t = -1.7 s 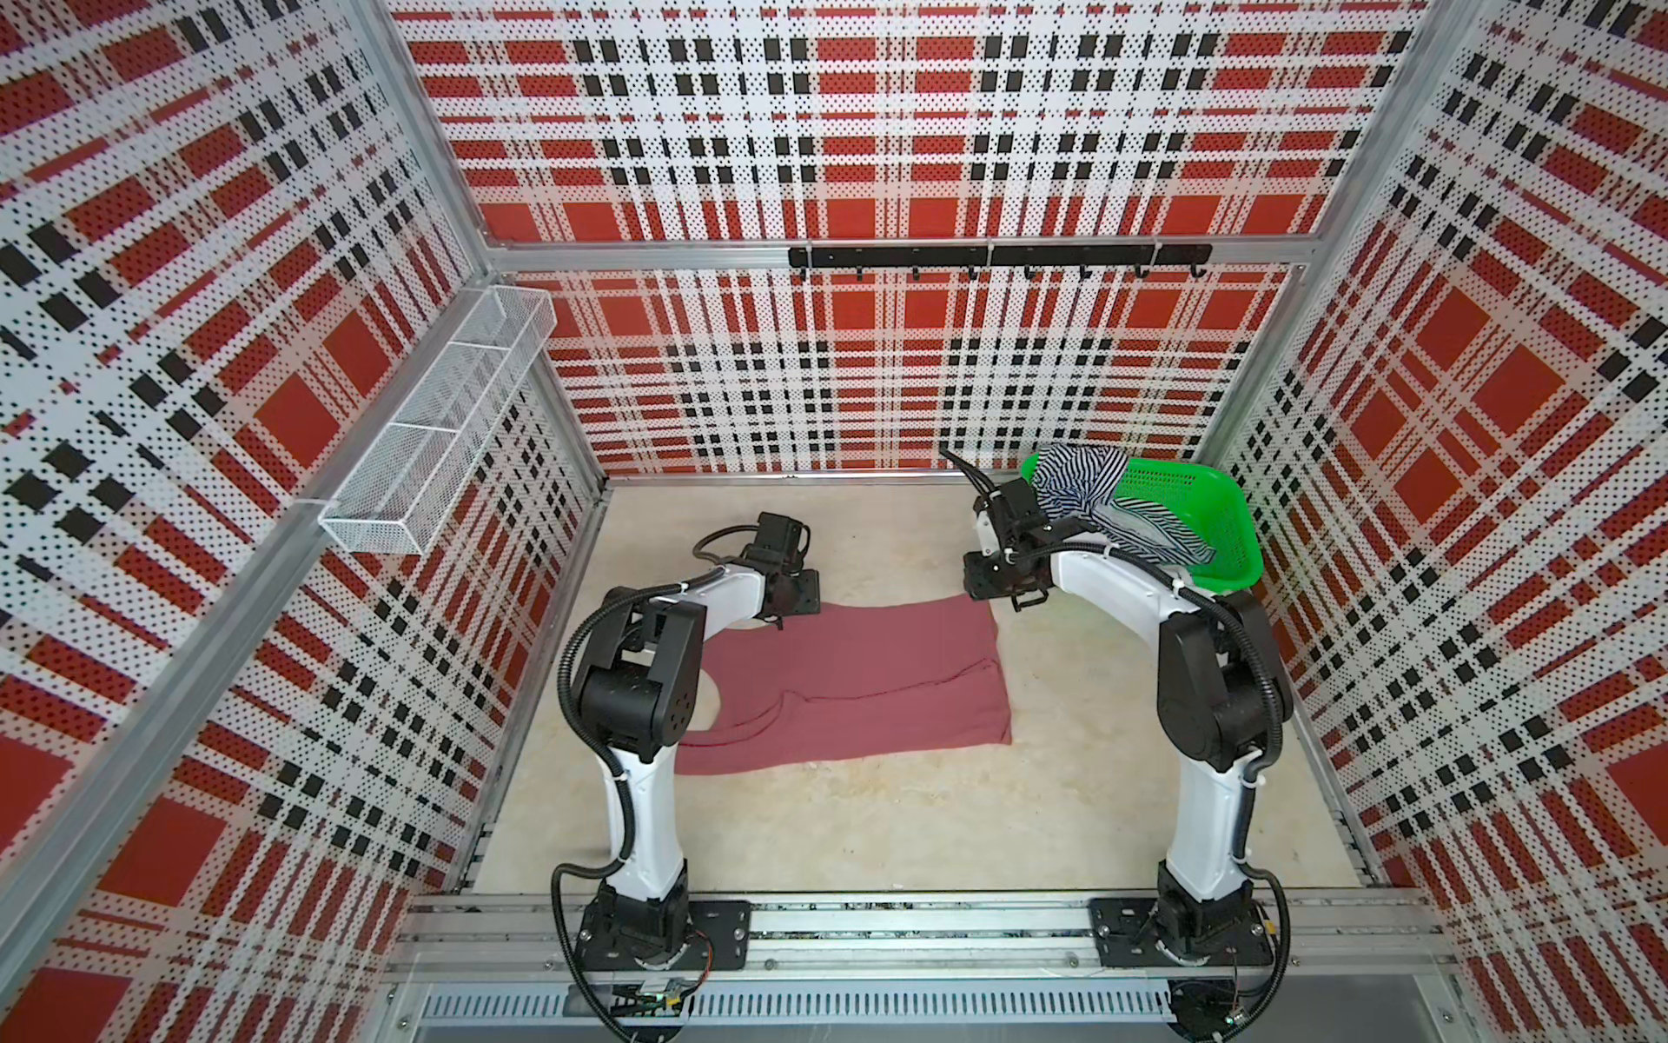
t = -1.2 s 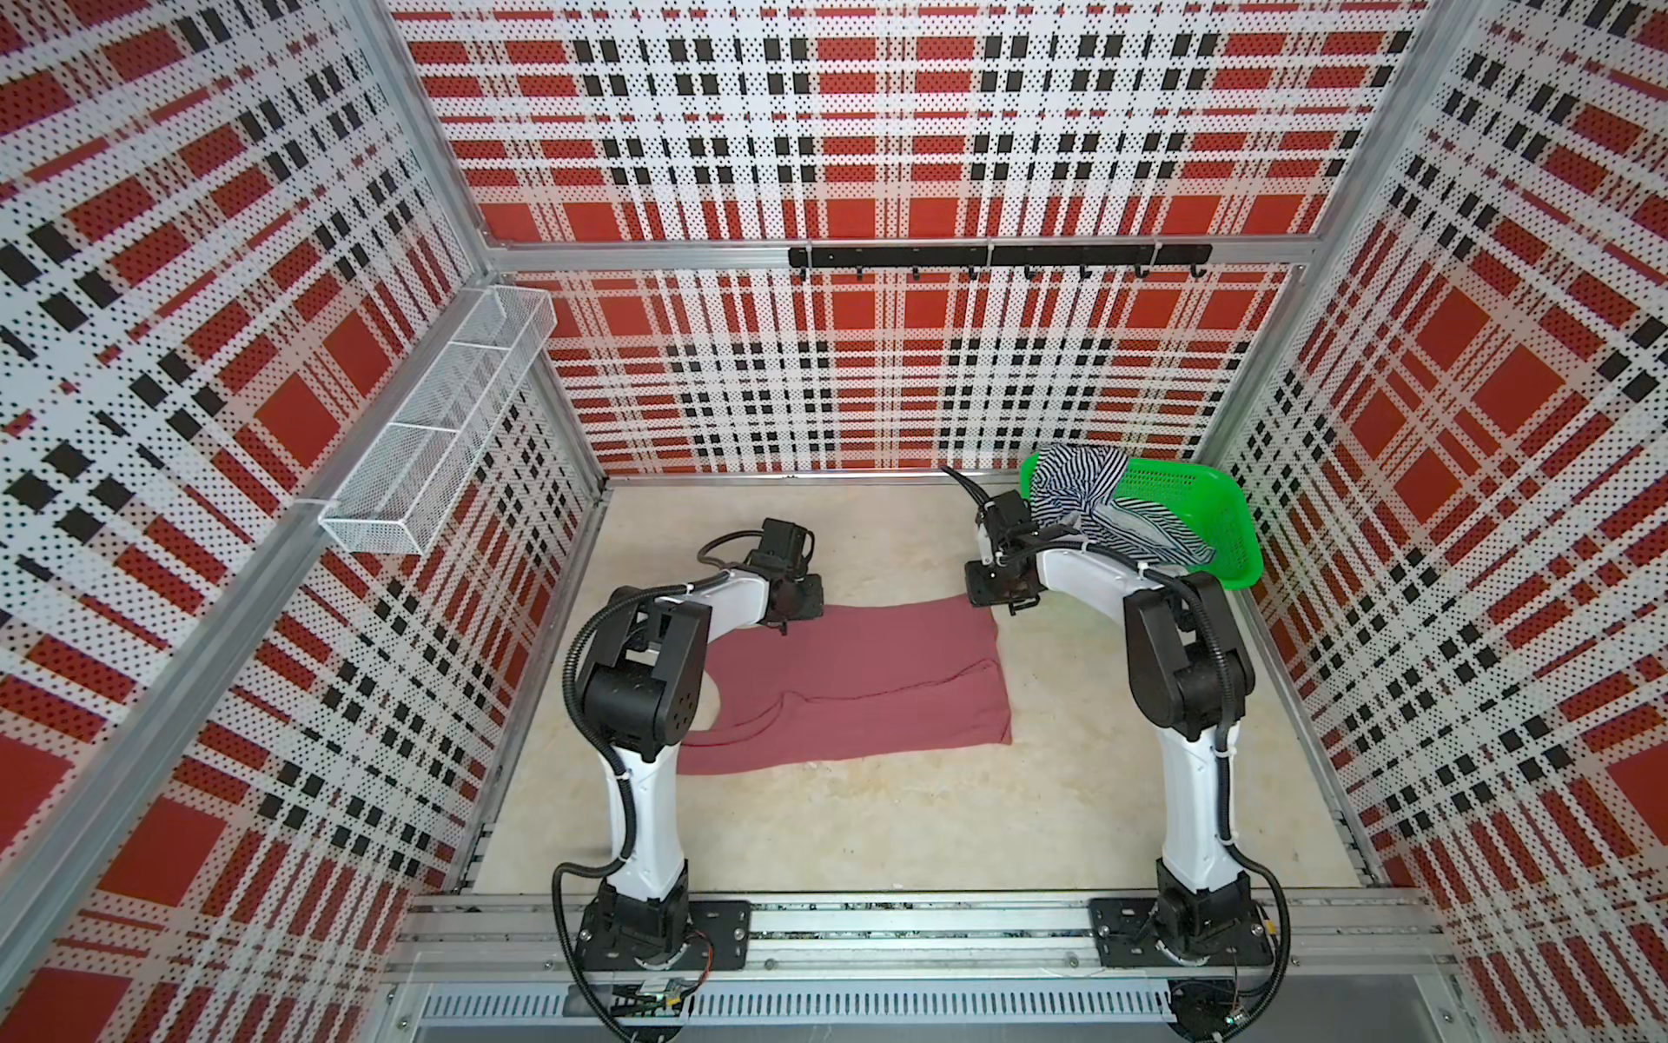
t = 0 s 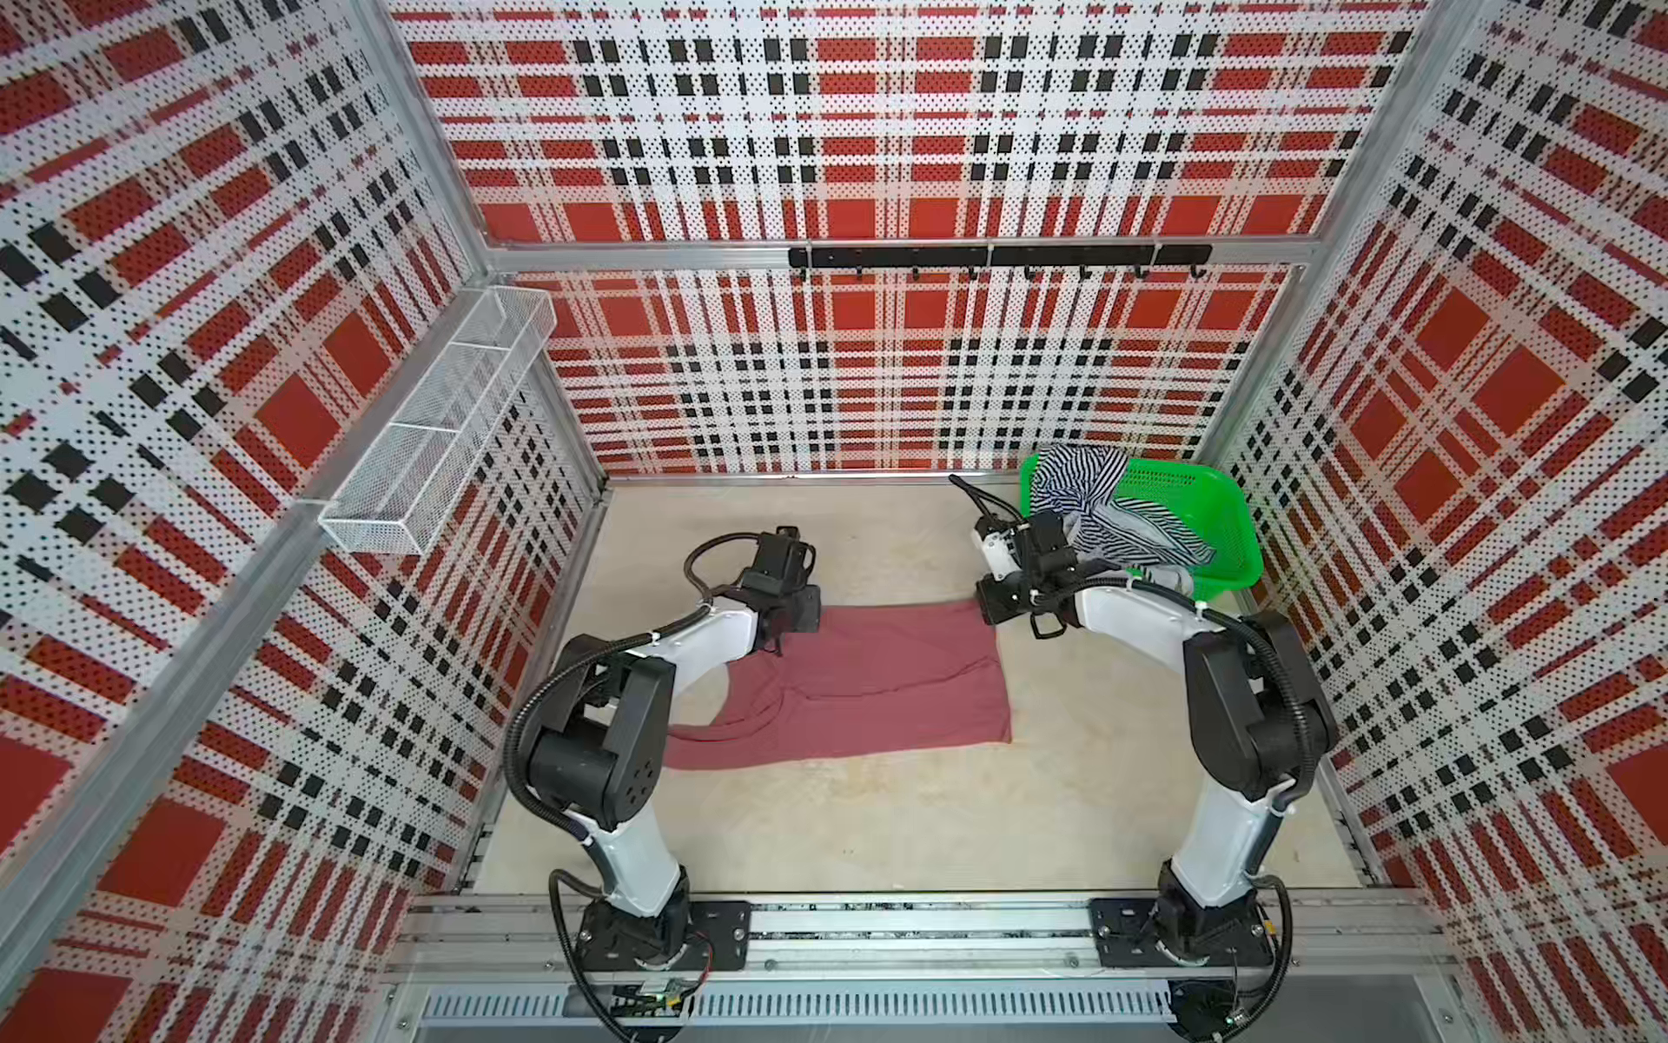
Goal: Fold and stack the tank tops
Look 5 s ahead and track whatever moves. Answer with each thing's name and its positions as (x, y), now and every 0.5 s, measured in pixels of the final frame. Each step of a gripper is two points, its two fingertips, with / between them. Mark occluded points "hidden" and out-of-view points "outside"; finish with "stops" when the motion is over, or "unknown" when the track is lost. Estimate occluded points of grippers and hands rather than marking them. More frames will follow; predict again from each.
robot's left gripper: (799, 604)/(801, 604) (794, 637)/(796, 637) (766, 680)/(789, 677) (668, 613)/(704, 597) (692, 623)/(708, 620) (659, 639)/(672, 632) (635, 679)/(683, 645) (610, 643)/(665, 605) (646, 661)/(690, 629) (787, 659)/(809, 654) (790, 700)/(812, 694)
robot's right gripper: (980, 595)/(982, 594) (994, 635)/(995, 634) (997, 665)/(1007, 661) (973, 625)/(993, 621) (966, 637)/(985, 636) (971, 664)/(985, 667) (972, 663)/(991, 667) (971, 651)/(991, 654) (977, 663)/(997, 665) (978, 663)/(997, 665) (990, 685)/(1008, 687)

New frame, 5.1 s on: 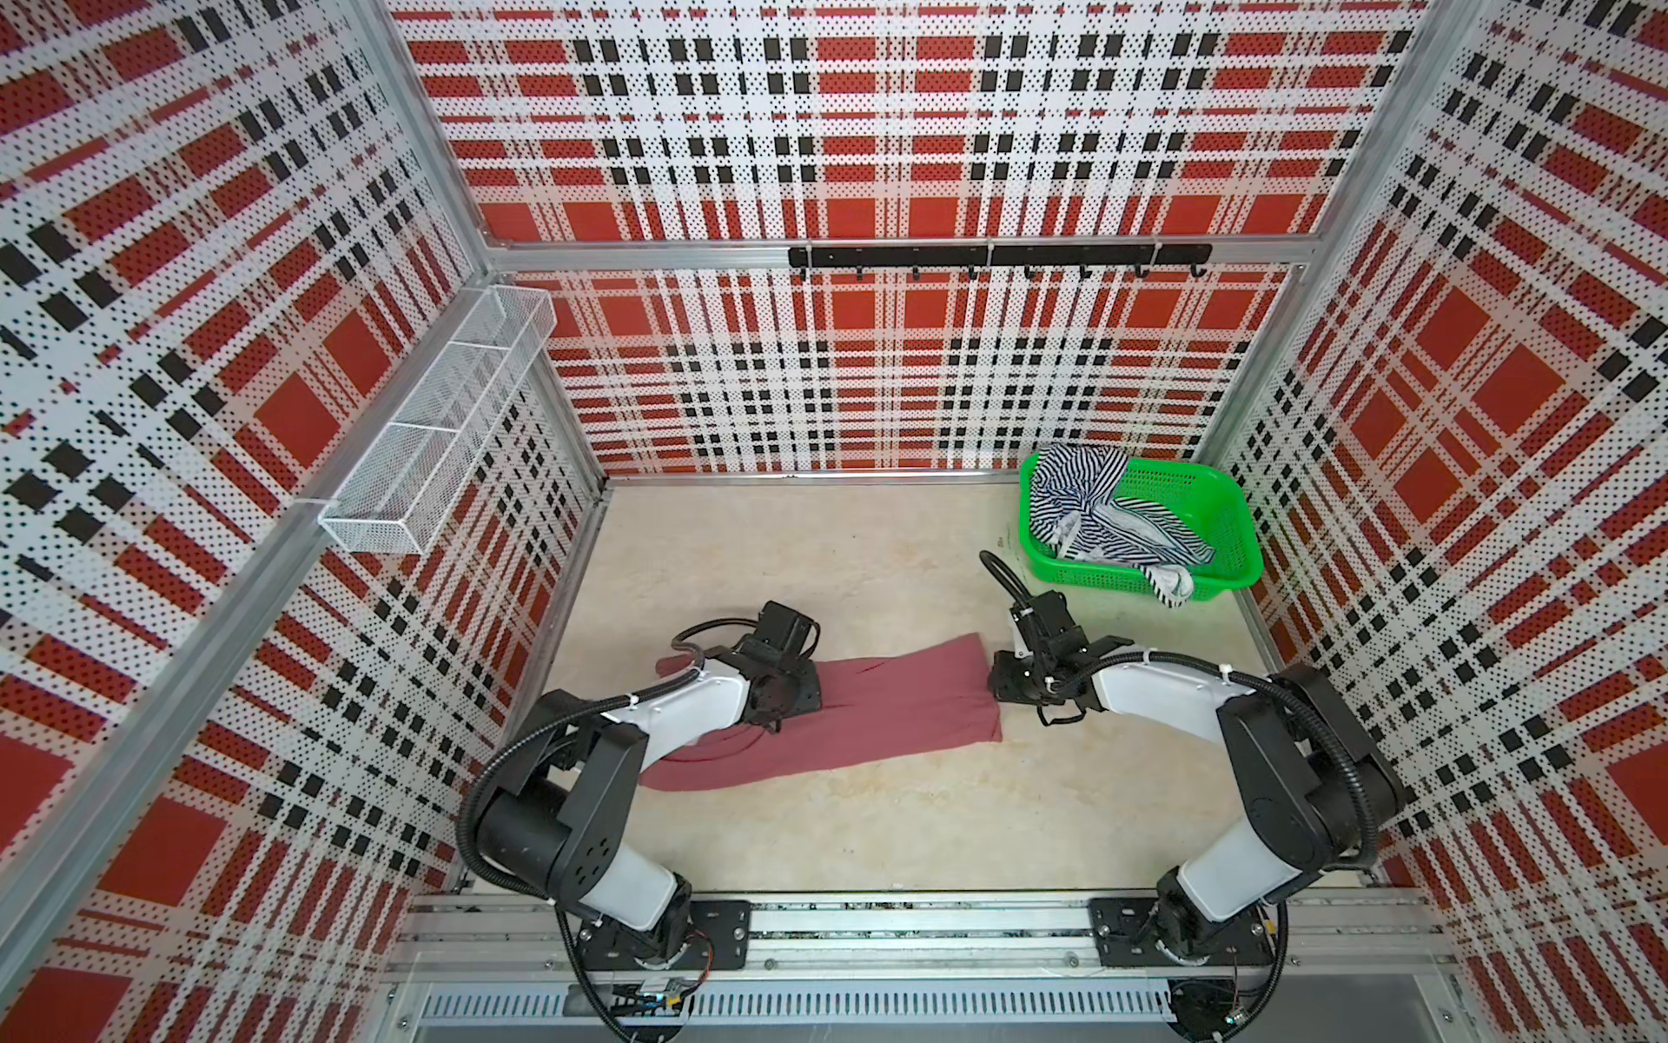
maroon tank top: (837, 714) (836, 711) (842, 687) (861, 653) (870, 648) (880, 642) stops
robot's left gripper: (785, 700)/(815, 692) (711, 688)/(739, 675) (740, 637)/(762, 625) (853, 548)/(886, 544) (808, 567)/(830, 562) (857, 544)/(879, 540) (842, 554)/(877, 554) (806, 723)/(845, 715) (818, 762)/(851, 746) (839, 775)/(846, 770) (826, 767)/(826, 767)
robot's right gripper: (992, 682)/(1009, 684) (949, 642)/(957, 640) (970, 683)/(973, 683) (951, 674)/(982, 670) (938, 668)/(943, 668) (930, 726)/(942, 725) (957, 663)/(976, 665) (939, 735)/(958, 736) (933, 756)/(951, 756) (939, 765)/(944, 765) (952, 769)/(954, 769)

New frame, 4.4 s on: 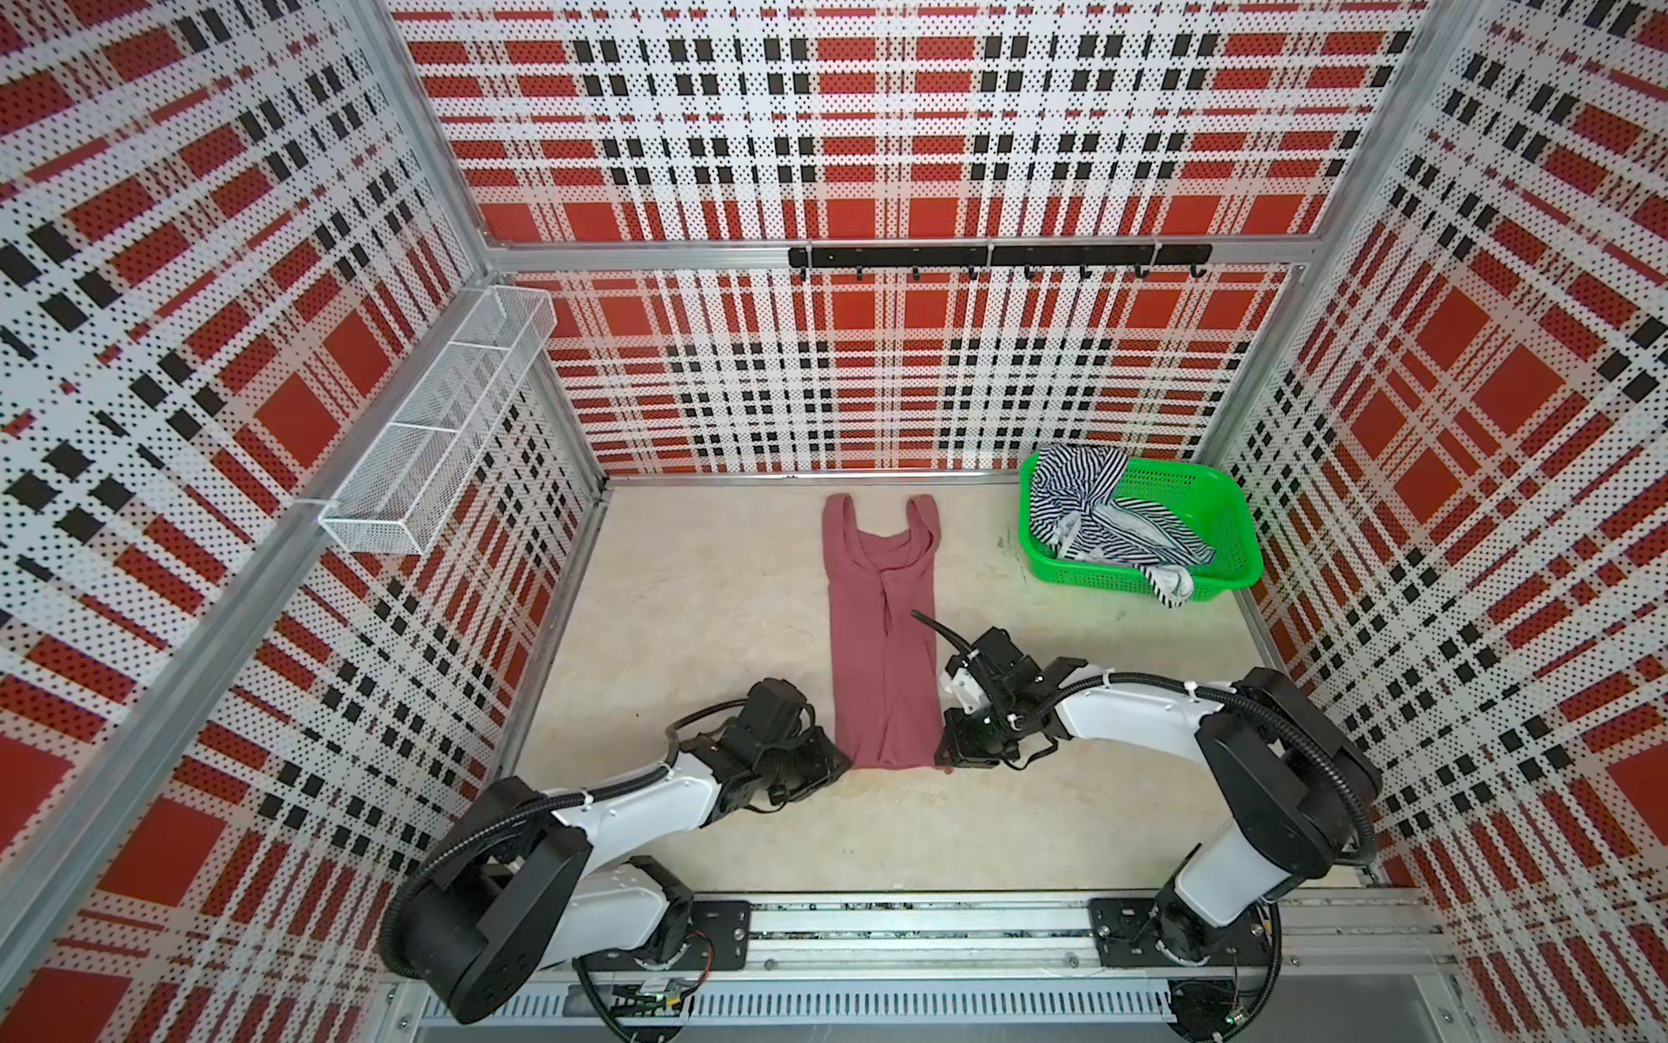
maroon tank top: (884, 639) (886, 647) (884, 623) (879, 610) (878, 598) (880, 595) (876, 615) (868, 650) (857, 670) (847, 641) (860, 649)
robot's left gripper: (837, 772)/(850, 765) (828, 768)/(828, 768) (830, 727)/(831, 727) (809, 654)/(809, 653) (825, 588)/(825, 588) (812, 547)/(838, 538) (852, 622)/(877, 616) (857, 668)/(882, 665) (820, 724)/(844, 719) (821, 633)/(845, 629) (813, 668)/(841, 662)
robot's right gripper: (936, 763)/(944, 763) (952, 770)/(953, 770) (942, 721)/(944, 720) (929, 658)/(930, 657) (925, 605)/(927, 605) (925, 564)/(947, 559) (924, 605)/(937, 602) (908, 659)/(918, 658) (901, 695)/(913, 694) (904, 621)/(916, 620) (913, 617)/(926, 617)

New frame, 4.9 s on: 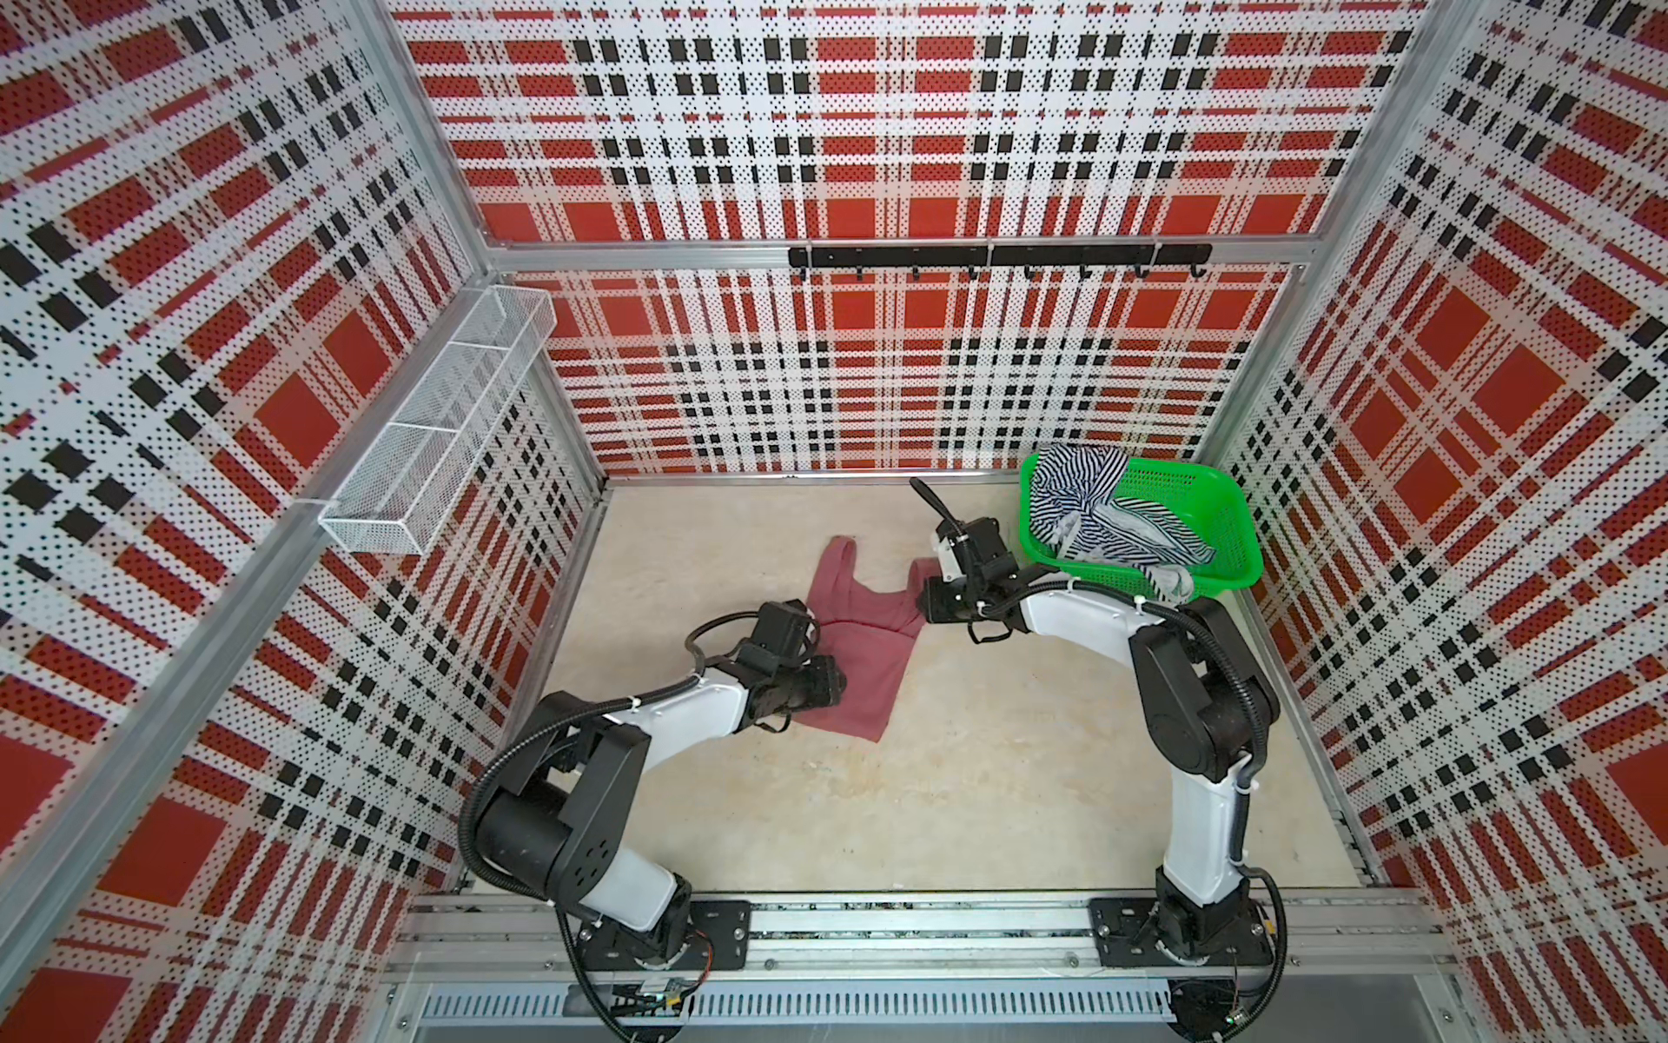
robot's left gripper: (817, 687)/(844, 682) (824, 598)/(850, 595) (787, 664)/(818, 659) (758, 726)/(798, 712) (773, 713)/(801, 700) (780, 711)/(796, 702) (811, 736)/(813, 735) (794, 754)/(819, 741) (813, 772)/(832, 761) (821, 755)/(821, 754) (806, 729)/(807, 729)
robot's right gripper: (915, 604)/(928, 603) (926, 636)/(939, 636) (904, 658)/(917, 656) (885, 751)/(908, 752) (871, 745)/(892, 749) (864, 742)/(881, 746) (901, 742)/(902, 742) (925, 743)/(926, 743) (926, 743)/(927, 744) (928, 744)/(929, 744) (924, 712)/(924, 712)

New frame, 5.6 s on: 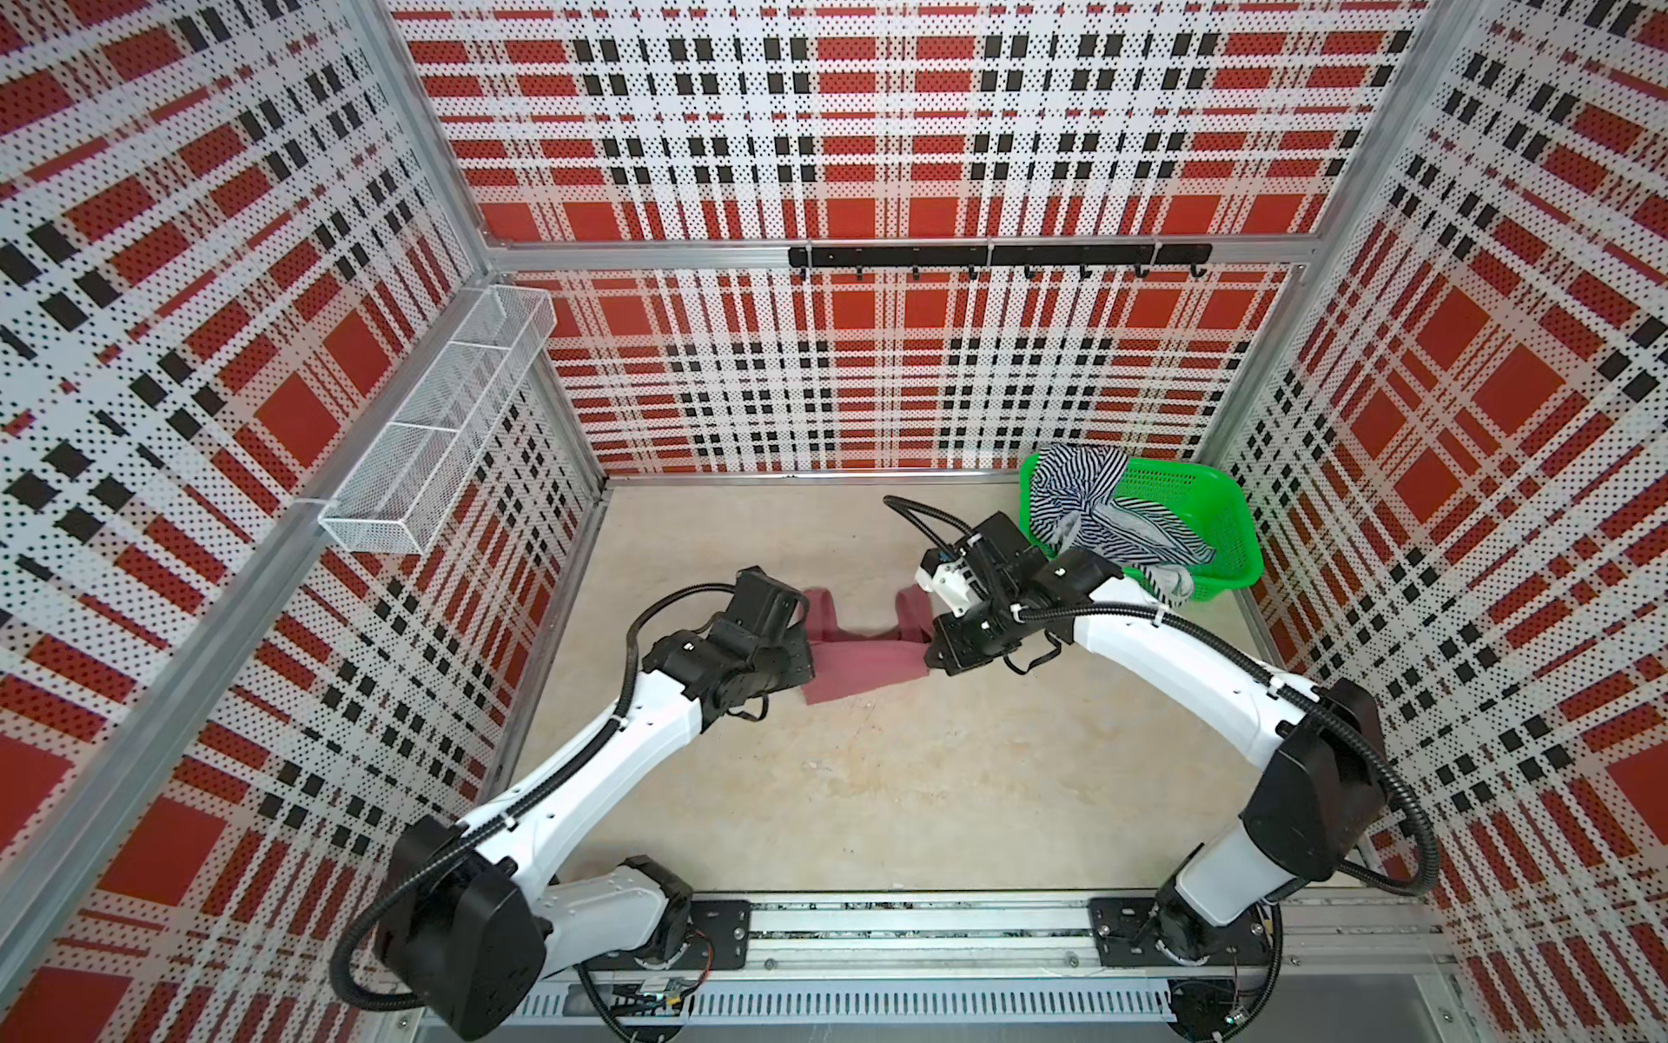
robot's left gripper: (792, 659)/(793, 659) (798, 620)/(800, 620) (796, 592)/(815, 590) (801, 569)/(832, 563) (815, 628)/(839, 619) (801, 579)/(835, 567) (816, 623)/(848, 612) (831, 632)/(856, 622) (814, 623)/(837, 613) (819, 633)/(829, 629) (811, 639)/(819, 635)
robot's right gripper: (930, 662)/(931, 661) (930, 622)/(931, 622) (922, 589)/(926, 588) (923, 598)/(940, 596) (921, 620)/(932, 620) (916, 595)/(939, 594) (913, 630)/(938, 634) (887, 627)/(903, 635) (916, 600)/(936, 606) (886, 608)/(903, 609) (903, 618)/(918, 620)

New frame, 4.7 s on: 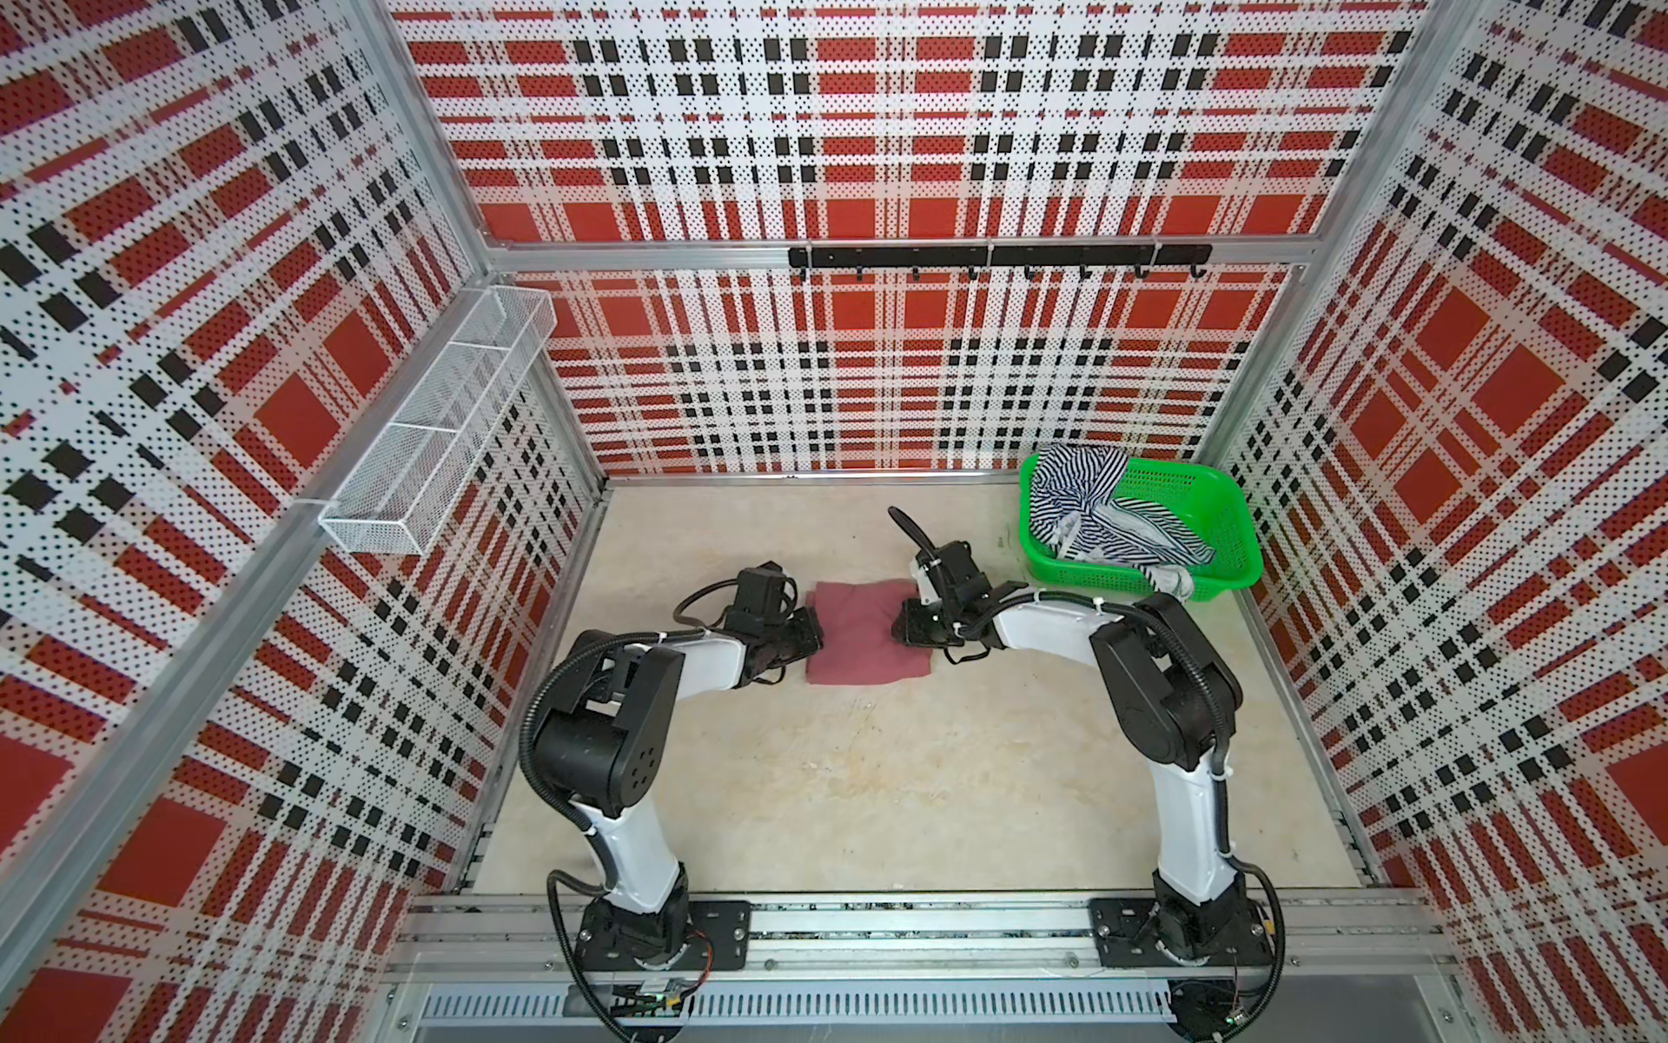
maroon tank top: (868, 634) (871, 628) (867, 628) (862, 625) (853, 617) (792, 596) (703, 567) (681, 557) stops
robot's left gripper: (819, 633)/(820, 632) (799, 634)/(818, 626) (809, 622)/(828, 614) (786, 571)/(823, 559) (850, 638)/(888, 633) (777, 606)/(813, 612) (664, 565)/(700, 576) (652, 535)/(703, 546) (711, 568)/(763, 562) (772, 611)/(819, 605) (752, 616)/(797, 605)
robot's right gripper: (896, 628)/(908, 629) (908, 603)/(923, 604) (894, 594)/(906, 595) (922, 563)/(950, 564) (970, 569)/(1013, 567) (984, 567)/(1027, 565) (1007, 556)/(1051, 555) (1062, 536)/(1119, 549) (1119, 496)/(1179, 515) (1077, 494)/(1119, 511) (1106, 479)/(1107, 479)

